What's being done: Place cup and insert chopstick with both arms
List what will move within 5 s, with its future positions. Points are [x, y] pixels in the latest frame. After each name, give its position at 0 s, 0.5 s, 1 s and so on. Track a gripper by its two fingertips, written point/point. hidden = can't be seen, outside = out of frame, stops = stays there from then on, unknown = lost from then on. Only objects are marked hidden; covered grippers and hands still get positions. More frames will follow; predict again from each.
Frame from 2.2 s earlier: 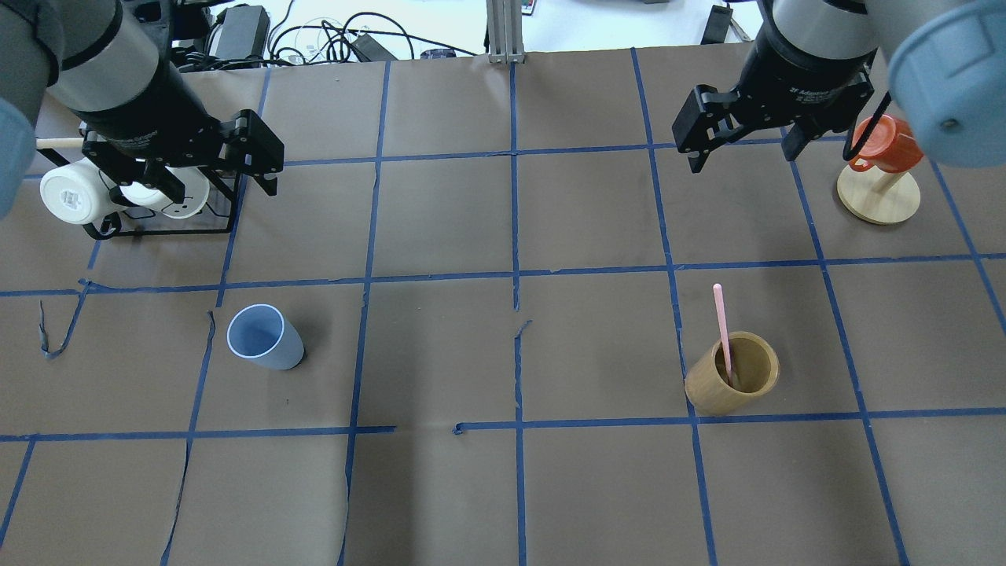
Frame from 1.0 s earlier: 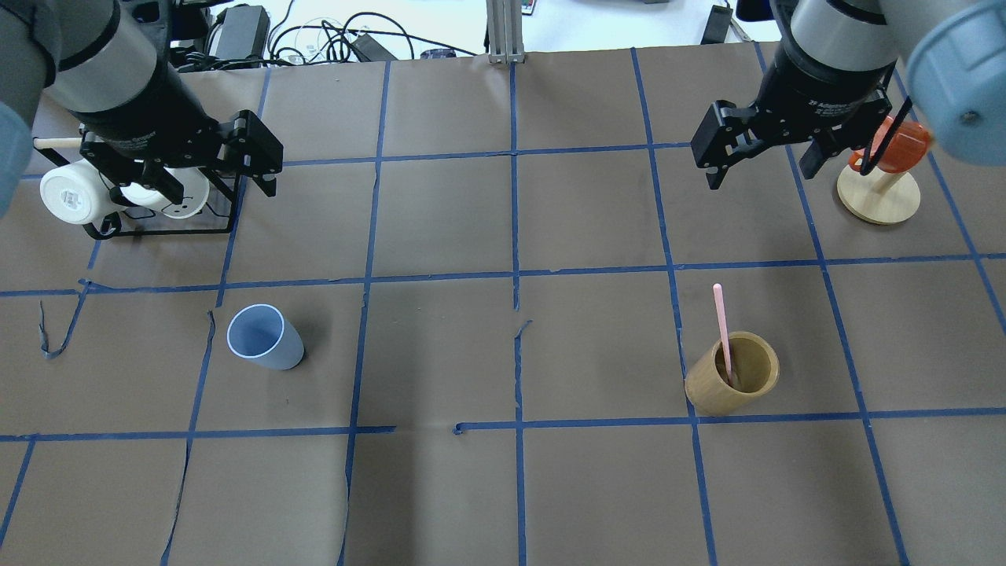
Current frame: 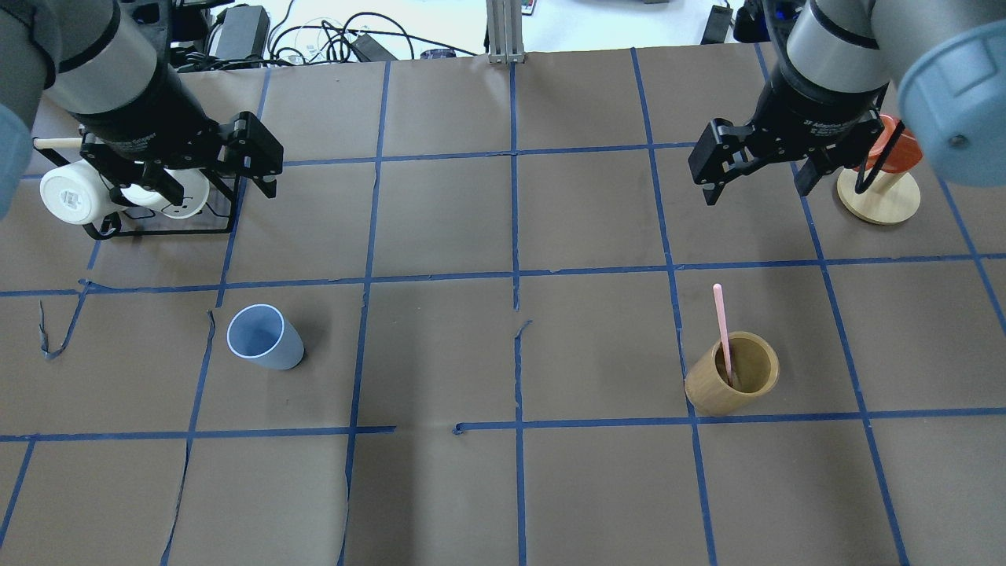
light blue cup: [266, 336] [266, 336] [266, 336] [266, 336] [266, 336] [265, 336] [292, 320] [375, 295] [467, 288] [506, 305] [508, 304]
pink chopstick: [725, 341] [725, 341] [725, 341] [725, 341] [725, 341] [725, 341] [726, 342] [728, 344] [729, 343] [730, 336] [745, 281]
robot's left gripper: [186, 198]/[270, 190] [186, 199]/[270, 190] [188, 204]/[272, 195] [224, 273]/[298, 266] [246, 329]/[309, 325] [276, 338]/[302, 337] [295, 322]/[299, 321] [394, 285]/[397, 284] [499, 280]/[502, 279] [522, 295]/[528, 292] [490, 246]/[540, 218]
robot's right gripper: [713, 194]/[797, 187] [711, 200]/[796, 193] [709, 202]/[792, 196] [696, 244]/[772, 237] [689, 295]/[760, 283] [695, 312]/[758, 297] [706, 316]/[743, 304] [715, 307]/[733, 301] [720, 299]/[728, 296] [724, 292]/[730, 290] [745, 221]/[753, 218]

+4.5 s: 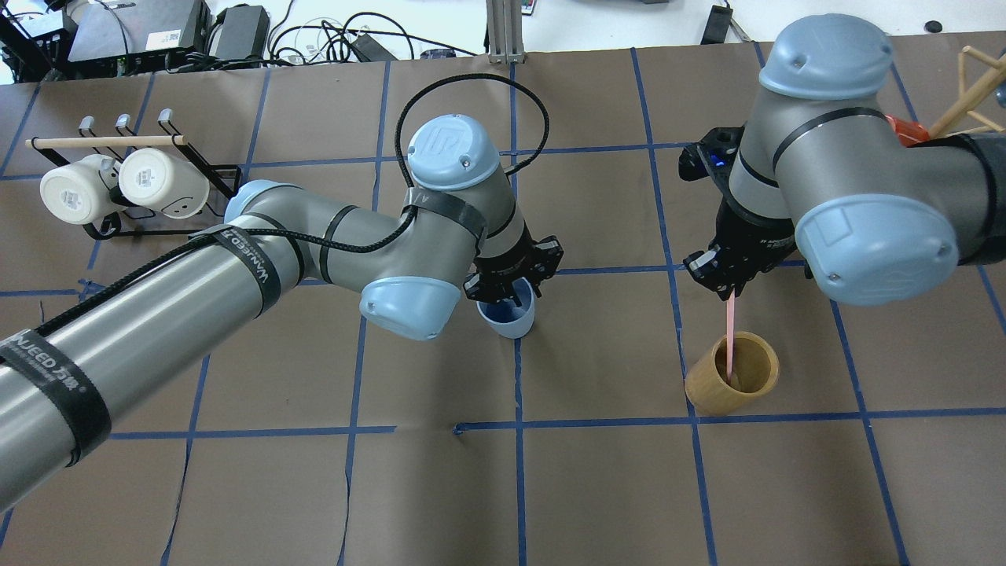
pink chopstick: [729, 338] [744, 283] [734, 223] [636, 169] [540, 171] [515, 239] [511, 271] [505, 281] [483, 278] stops
robot's left gripper: [522, 295]/[527, 293] [493, 250]/[542, 222] [357, 196]/[429, 170] [251, 205]/[334, 196] [237, 192]/[319, 191] stops
robot's right gripper: [723, 293]/[730, 291] [744, 226]/[752, 223] [727, 142]/[735, 139] [592, 89]/[600, 87] [505, 148]/[512, 146] [500, 196]/[508, 193] [500, 221]/[507, 218] [501, 242]/[512, 237] [478, 201]/[528, 180] [568, 149]/[632, 129] [668, 161]/[749, 143]

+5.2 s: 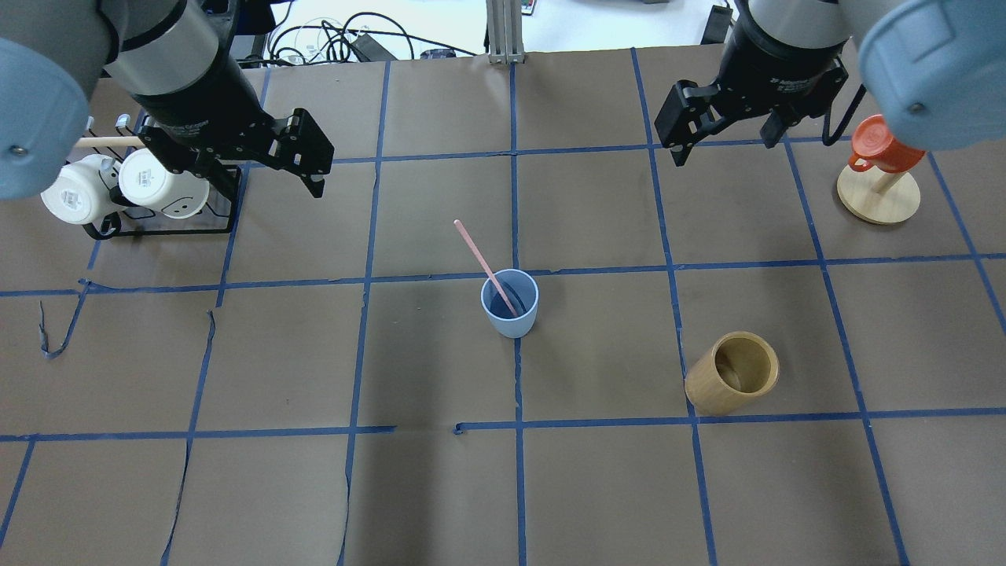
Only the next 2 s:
robot's right gripper: [680, 157]/[763, 141] [696, 157]/[782, 145] [705, 158]/[794, 146] stops

